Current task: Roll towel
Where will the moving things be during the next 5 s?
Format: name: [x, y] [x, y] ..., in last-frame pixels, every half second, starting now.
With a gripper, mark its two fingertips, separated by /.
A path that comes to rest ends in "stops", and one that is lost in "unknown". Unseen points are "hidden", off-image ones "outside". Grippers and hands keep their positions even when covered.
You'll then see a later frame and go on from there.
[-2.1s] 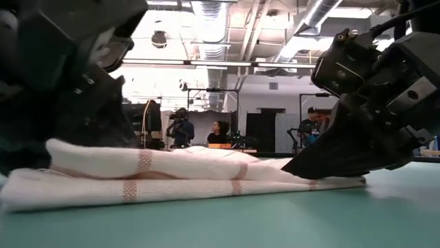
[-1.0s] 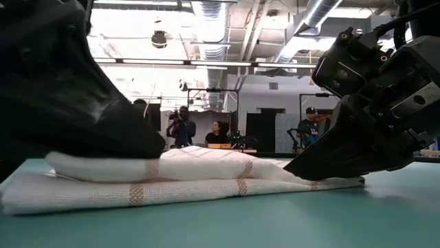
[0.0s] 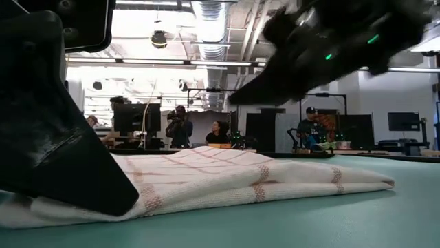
white towel with red stripes: [194, 183] [187, 183] [181, 183] [175, 183] [173, 183] [172, 183] [163, 178] [164, 173] [152, 173] [147, 174] [161, 174]
left gripper: [126, 213]/[137, 198] [91, 210]/[100, 198] [56, 208]/[63, 199] [21, 205]/[26, 200] [19, 205]/[24, 200] [16, 205]/[22, 200] [12, 197]/[20, 189] [37, 191]/[48, 179] [19, 174]/[28, 167] [56, 71]/[61, 67] [69, 86]/[75, 81]
right gripper: [229, 103]/[228, 99] [223, 105]/[222, 101] [217, 108]/[216, 104] [210, 110]/[210, 106] [212, 119]/[210, 114] [214, 128]/[210, 121] [211, 85]/[213, 89] [188, 103]/[190, 111] [170, 132]/[172, 139] [162, 142]/[164, 150] [188, 142]/[189, 147]

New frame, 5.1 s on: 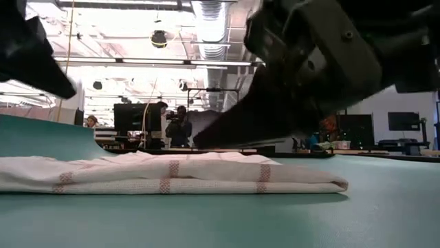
white towel with red stripes: [165, 174] [165, 174] [171, 174] [173, 175] [173, 175] [173, 175] [174, 175] [175, 175] [177, 174] [181, 172] [192, 167]
left gripper: [69, 98]/[75, 92] [102, 102]/[109, 96] [79, 107]/[86, 101] [59, 41]/[53, 41] [58, 92]/[0, 112] [66, 114]/[1, 135] [70, 129]/[5, 155] [72, 145]/[4, 168] [72, 157]/[6, 175] [61, 150]/[18, 160] [55, 158]/[37, 155]
right gripper: [195, 143]/[196, 146] [159, 167]/[163, 170] [177, 136]/[181, 142] [217, 41]/[211, 49] [338, 123]/[297, 112] [348, 139]/[299, 121] [357, 186]/[302, 165] [350, 184]/[295, 165] [341, 181]/[292, 164] [327, 178]/[306, 164] [340, 180]/[324, 164]

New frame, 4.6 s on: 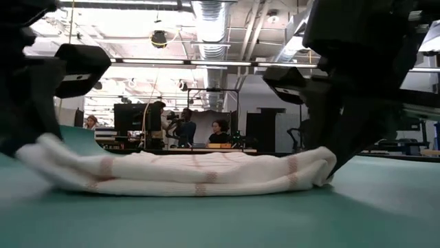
white towel with red stripes: [182, 172] [195, 166] [207, 158] [212, 144] [209, 142] [210, 146] [209, 150] [211, 152] [215, 152] [219, 152] [223, 156]
left gripper: [58, 148]/[21, 157] [54, 160]/[42, 154] [57, 158]/[64, 142] [85, 117]/[89, 105] [94, 130]/[97, 121] [104, 140]/[108, 132] [109, 143]/[113, 136] [115, 139]/[119, 132] [138, 130]/[141, 125] [160, 126]/[164, 122] [172, 135]/[176, 131]
right gripper: [324, 178]/[309, 164] [344, 181]/[327, 164] [357, 177]/[339, 157] [342, 151]/[327, 132] [323, 154]/[312, 137] [310, 147]/[306, 136] [303, 149]/[301, 142] [300, 161]/[298, 153] [304, 162]/[302, 154] [306, 162]/[305, 155] [307, 163]/[307, 156]

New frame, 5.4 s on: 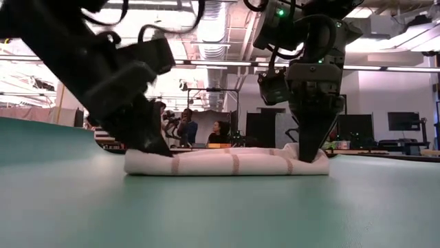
left gripper: [169, 157]/[173, 154] [175, 164]/[179, 161] [176, 165]/[180, 162] [176, 165]/[180, 162] [176, 165]/[180, 161] [176, 165]/[180, 161] [176, 165]/[180, 161] [176, 165]/[180, 161] [176, 165]/[180, 161] [172, 157]/[176, 154] [165, 145]/[170, 141]
right gripper: [306, 163]/[305, 156] [317, 149]/[317, 144] [327, 96]/[315, 94] [325, 101]/[309, 98] [317, 151]/[304, 145] [327, 148]/[312, 137] [342, 132]/[324, 115] [335, 161]/[307, 142] [324, 173]/[299, 154] [318, 173]/[302, 156] [316, 172]/[308, 157]

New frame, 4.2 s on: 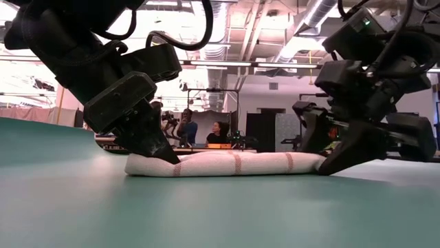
white towel with red stripes: [226, 164] [222, 163] [218, 162] [220, 164] [226, 164] [222, 160] [210, 156] [196, 159] [187, 161] [177, 162] [158, 152]
left gripper: [176, 165]/[180, 161] [169, 153]/[174, 149] [162, 141]/[167, 137] [160, 151]/[165, 148] [155, 160]/[162, 155] [142, 157]/[140, 158] [131, 155]/[112, 164] [136, 153]/[108, 165] [142, 153]/[112, 166] [148, 149]/[122, 162] [120, 103]/[89, 138]
right gripper: [319, 173]/[299, 156] [317, 172]/[305, 156] [315, 172]/[311, 157] [322, 172]/[320, 157] [339, 166]/[332, 150] [334, 149]/[327, 137] [311, 133]/[311, 125] [288, 139]/[291, 131] [275, 148]/[278, 140] [270, 156]/[270, 148] [264, 156]/[262, 149]

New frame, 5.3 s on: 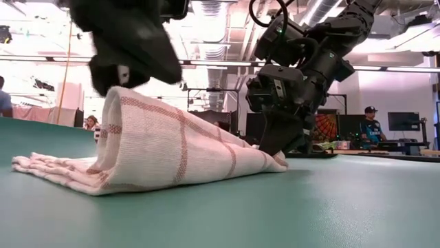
white towel with red stripes: [158, 152] [157, 153] [156, 157] [155, 166] [156, 165] [153, 164] [149, 163] [145, 162] [142, 162] [141, 162] [149, 159]
left gripper: [173, 83]/[179, 78] [166, 109]/[171, 104] [155, 124]/[160, 120] [135, 152]/[141, 147] [119, 152]/[126, 147] [102, 153]/[110, 148] [89, 153]/[99, 148] [81, 153]/[93, 148] [79, 153]/[92, 148] [77, 153]/[92, 148] [84, 153]/[98, 149]
right gripper: [264, 156]/[262, 149] [264, 156]/[262, 149] [264, 156]/[262, 149] [264, 156]/[261, 150] [262, 147]/[259, 141] [252, 112]/[249, 108] [235, 103]/[232, 99] [218, 100]/[215, 97] [217, 109]/[213, 105] [238, 150]/[228, 145] [251, 151]/[242, 146]

